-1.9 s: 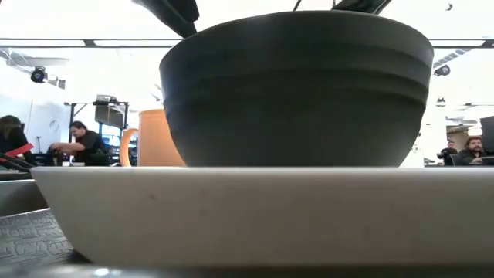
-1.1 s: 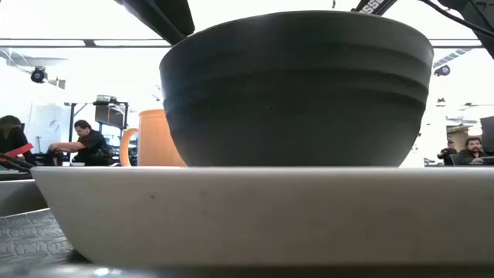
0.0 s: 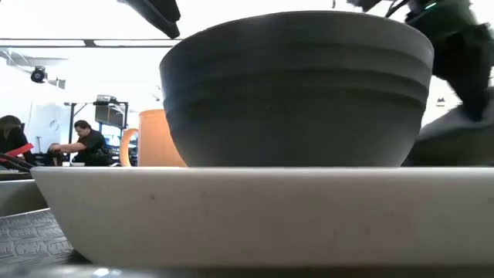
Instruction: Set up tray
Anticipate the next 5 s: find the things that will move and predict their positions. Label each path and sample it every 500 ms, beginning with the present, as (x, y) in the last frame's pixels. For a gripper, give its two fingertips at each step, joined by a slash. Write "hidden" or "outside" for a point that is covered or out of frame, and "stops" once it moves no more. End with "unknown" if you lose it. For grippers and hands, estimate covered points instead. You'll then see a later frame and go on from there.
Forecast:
gray napkin: (457, 145) (471, 164) hidden hidden hidden hidden hidden hidden hidden hidden hidden
robot's left gripper: (182, 26)/(184, 14) (178, 27)/(180, 15) (177, 28)/(178, 16) (176, 30)/(177, 19) (176, 31)/(177, 20) (176, 33)/(177, 22) (175, 33)/(178, 22) (177, 35)/(180, 24) (176, 35)/(181, 24) (178, 35)/(182, 24) (180, 34)/(185, 24)
robot's right gripper: (486, 118)/(486, 118) outside outside outside (406, 118)/(421, 126) (390, 130)/(399, 129) (383, 168)/(389, 167) (383, 185)/(387, 183) (383, 187)/(385, 186) (383, 185)/(384, 185) (389, 133)/(389, 133)

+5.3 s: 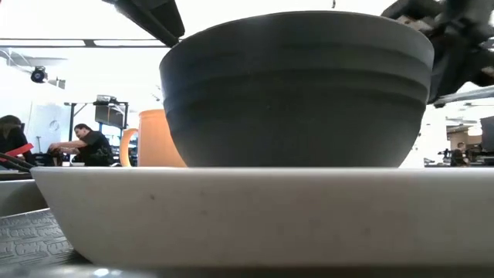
metal utensil: (457, 97) (468, 139) hidden hidden hidden hidden hidden hidden hidden hidden hidden
robot's left gripper: (182, 38)/(188, 29) (179, 53)/(185, 44) (179, 52)/(184, 44) (177, 53)/(182, 44) (178, 52)/(184, 43) (180, 52)/(185, 42) (180, 51)/(186, 42) (181, 51)/(186, 41) (184, 49)/(190, 38) (184, 48)/(191, 37) (188, 45)/(196, 33)
robot's right gripper: (432, 106)/(433, 106) (467, 140)/(470, 142) outside (489, 174)/outside (478, 149)/outside outside outside outside outside outside outside

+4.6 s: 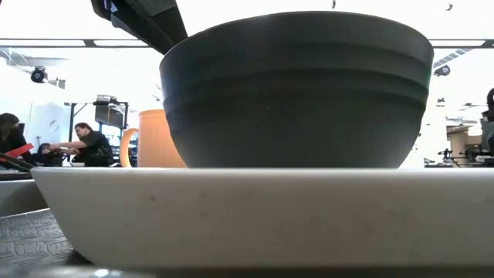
robot's left gripper: (185, 48)/(192, 36) (189, 45)/(196, 33) (190, 45)/(198, 33) stops

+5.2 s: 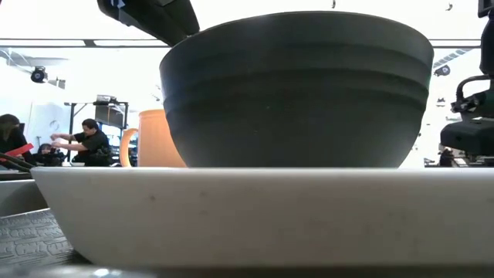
dark ribbed bowl: (296, 99) (237, 95) (149, 91) (153, 95) stops
white plate: (274, 216) (258, 213) (234, 214) (236, 223) stops
robot's left gripper: (195, 39)/(204, 25) (198, 37)/(207, 22) (197, 37)/(206, 22) (196, 36)/(204, 21) (192, 30)/(200, 13) (191, 30)/(199, 12) (191, 29)/(198, 12) outside outside outside outside
robot's right gripper: outside outside outside (468, 129)/(474, 131) (470, 166)/(477, 167) (466, 172)/(484, 175) (467, 162)/outside (373, 2)/(377, 13) outside outside outside

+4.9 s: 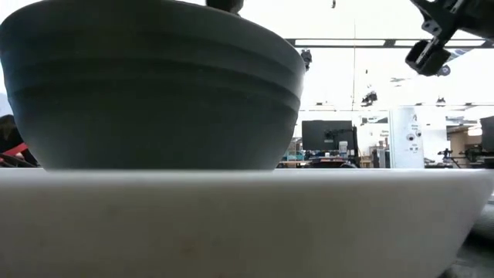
robot's left gripper: outside outside (184, 4)/outside (136, 11)/outside (129, 22)/(117, 3) (132, 40)/(121, 22) (132, 47)/(122, 29) (109, 8)/outside (109, 8)/outside (109, 8)/outside (115, 19)/(102, 0)
robot's right gripper: outside outside outside outside outside outside outside outside outside/(429, 1) outside/(428, 6) (436, 23)/(427, 30)

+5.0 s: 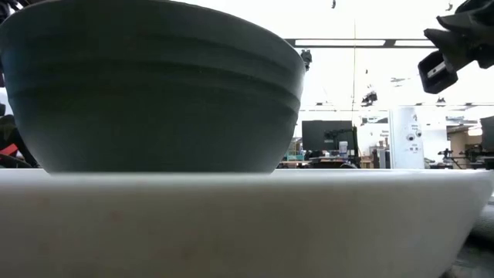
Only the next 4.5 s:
robot's left gripper: (115, 19)/(102, 0) (125, 43)/(114, 25) (131, 71)/(123, 55) (132, 95)/(125, 80) (131, 114)/(125, 100) (129, 126)/(123, 113) stops
robot's right gripper: (436, 23)/(427, 30) (436, 32)/(427, 39) (434, 31)/(426, 38) (397, 55)/(393, 60) (384, 66)/(382, 70) (382, 68)/(381, 72) (382, 68)/(380, 72) (389, 61)/(385, 63) (404, 42)/(398, 44) (406, 42)/(400, 44)

